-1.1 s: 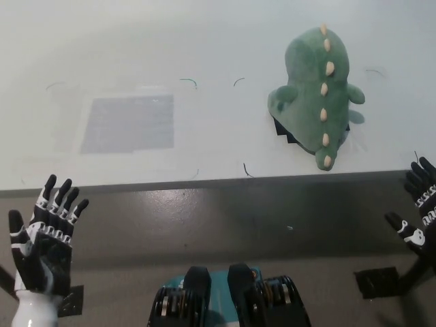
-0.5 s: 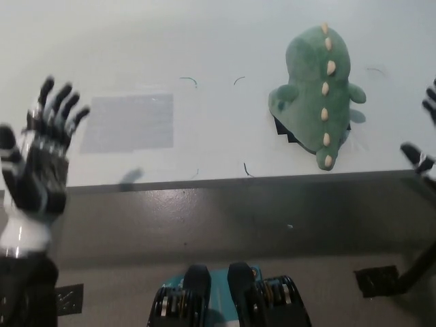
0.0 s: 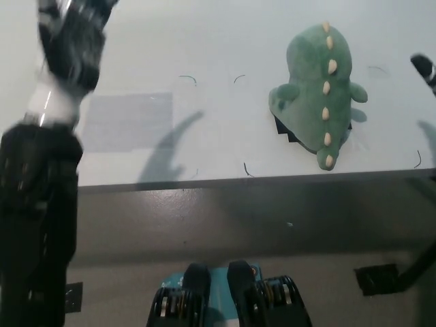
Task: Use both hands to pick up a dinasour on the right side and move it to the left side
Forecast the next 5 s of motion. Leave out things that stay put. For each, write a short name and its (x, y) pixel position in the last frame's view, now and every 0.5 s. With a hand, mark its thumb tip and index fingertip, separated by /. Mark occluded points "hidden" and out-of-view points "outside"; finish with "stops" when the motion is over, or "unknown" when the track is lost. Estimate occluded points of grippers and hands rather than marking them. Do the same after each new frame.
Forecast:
green plush dinosaur: (317, 94) (317, 94) (317, 94) (317, 94) (317, 94) (317, 94) (310, 93) (303, 86) (303, 78) (288, 84) (249, 92)
left robot hand: outside outside outside outside (262, 20)/(261, 48) (269, 55)/(268, 79) (264, 61)/(266, 83) (273, 57)/(278, 80) (276, 52)/(282, 77) (261, 57)/(268, 80) (218, 59)/(228, 81)
right robot hand: (414, 59)/(435, 0) (411, 0)/(435, 0) outside (337, 3)/(381, 0) (334, 22)/(376, 4) (334, 53)/(370, 31) (322, 77)/(355, 65) (306, 69)/(340, 56) (303, 61)/(341, 42) (284, 70)/(325, 48) (241, 86)/(279, 64)

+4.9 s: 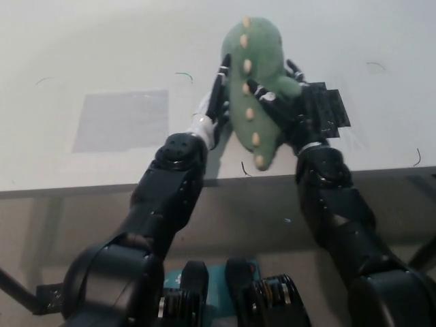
green plush dinosaur: (258, 89) (217, 102) (188, 116) (166, 118) (140, 113) (122, 120) (124, 120) (131, 118) (143, 113) (140, 116) (143, 117)
left robot hand: (228, 56)/(236, 79) (181, 74)/(193, 90) (148, 92)/(162, 104) (124, 94)/(139, 106) (94, 87)/(110, 101) (69, 84)/(84, 107) (70, 84)/(86, 106) (53, 89)/(74, 104) (14, 108)/(43, 110) (1, 152)/(31, 143) (4, 200)/(42, 181)
right robot hand: (249, 82)/(288, 62) (206, 101)/(243, 74) (175, 119)/(211, 86) (153, 121)/(190, 85) (126, 117)/(164, 80) (105, 130)/(144, 88) (106, 131)/(148, 90) (124, 121)/(163, 75) (174, 98)/(204, 45) (236, 116)/(267, 54) (282, 153)/(314, 84)

